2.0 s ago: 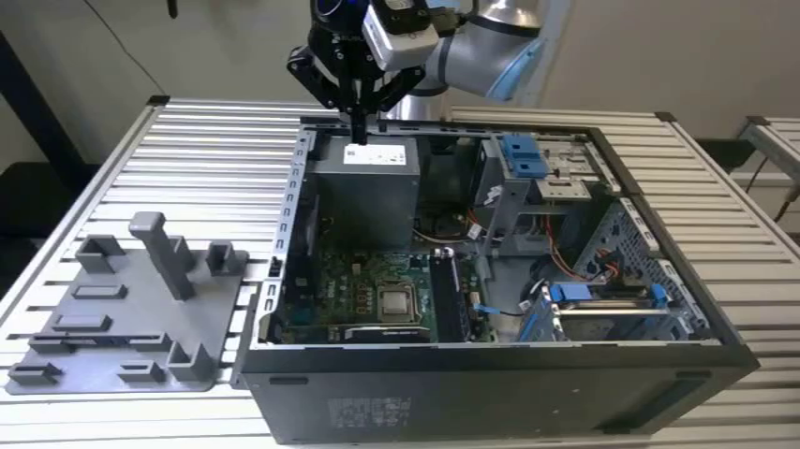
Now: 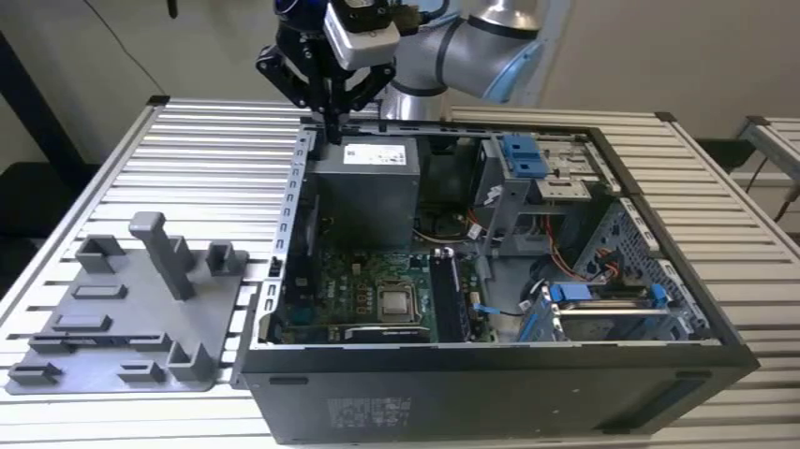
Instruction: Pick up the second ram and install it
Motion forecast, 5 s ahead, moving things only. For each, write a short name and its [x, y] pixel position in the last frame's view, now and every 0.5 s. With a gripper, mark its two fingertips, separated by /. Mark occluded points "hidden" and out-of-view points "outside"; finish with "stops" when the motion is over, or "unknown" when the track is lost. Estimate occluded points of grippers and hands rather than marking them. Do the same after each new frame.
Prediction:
gripper: [333, 140]/[332, 140] [325, 140]/[325, 140] [319, 140]/[318, 140] [311, 140]/[310, 140] [301, 140]/[301, 140] [291, 140]/[291, 140] [283, 140]/[283, 140] [274, 140]/[274, 140] [266, 140]/[265, 140] [257, 140]/[257, 140] [250, 140]/[250, 140]

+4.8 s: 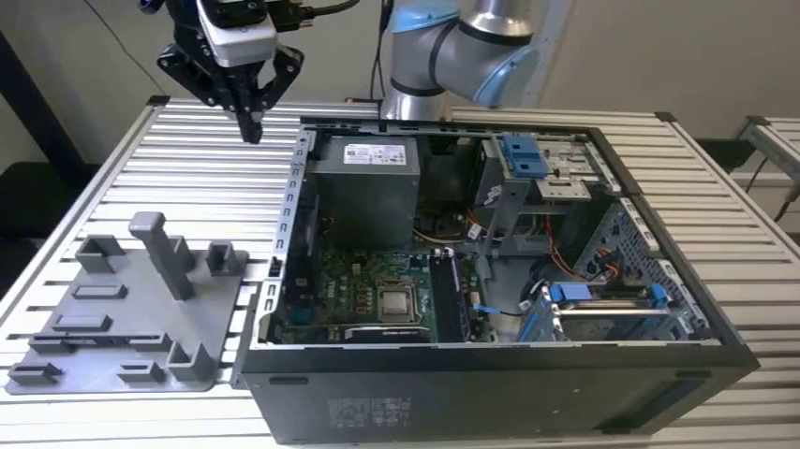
gripper: [253, 140]/[253, 140] [247, 140]/[246, 140] [240, 140]/[239, 140] [232, 140]/[231, 140] [224, 140]/[224, 140] [215, 140]/[215, 140] [207, 140]/[206, 140] [199, 140]/[199, 140] [191, 141]/[190, 141] [179, 141]/[178, 141] [164, 141]/[163, 141]

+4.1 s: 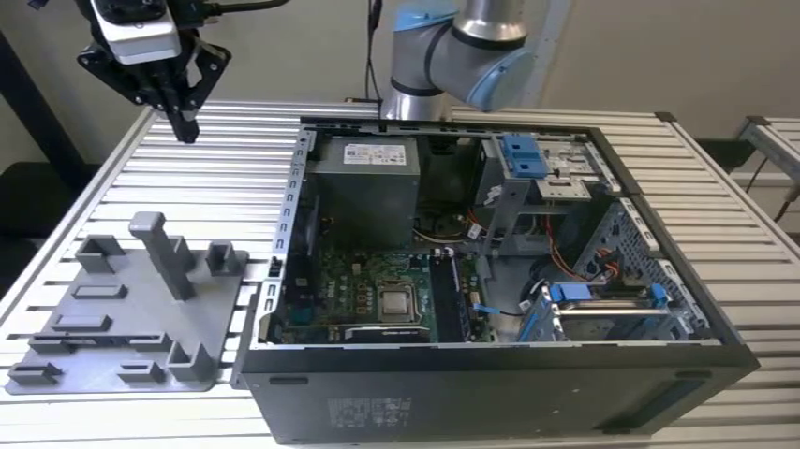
gripper: [189, 141]/[188, 141] [175, 141]/[174, 141] [163, 141]/[162, 141] [160, 141]/[159, 141] [142, 141]/[141, 141] [122, 141]/[122, 141] [104, 141]/[104, 141] [88, 142]/[88, 142] [76, 142]/[76, 142] stops

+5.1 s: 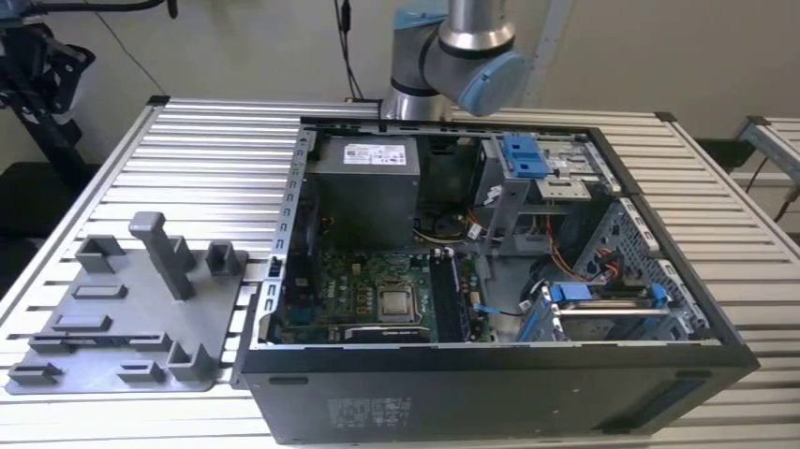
gripper: [71, 149]/[71, 149] [64, 160]/[64, 160] [58, 171]/[57, 171] [51, 183]/[50, 183] [43, 197]/[43, 197] [35, 212]/[35, 212] [32, 223]/[32, 223] stops

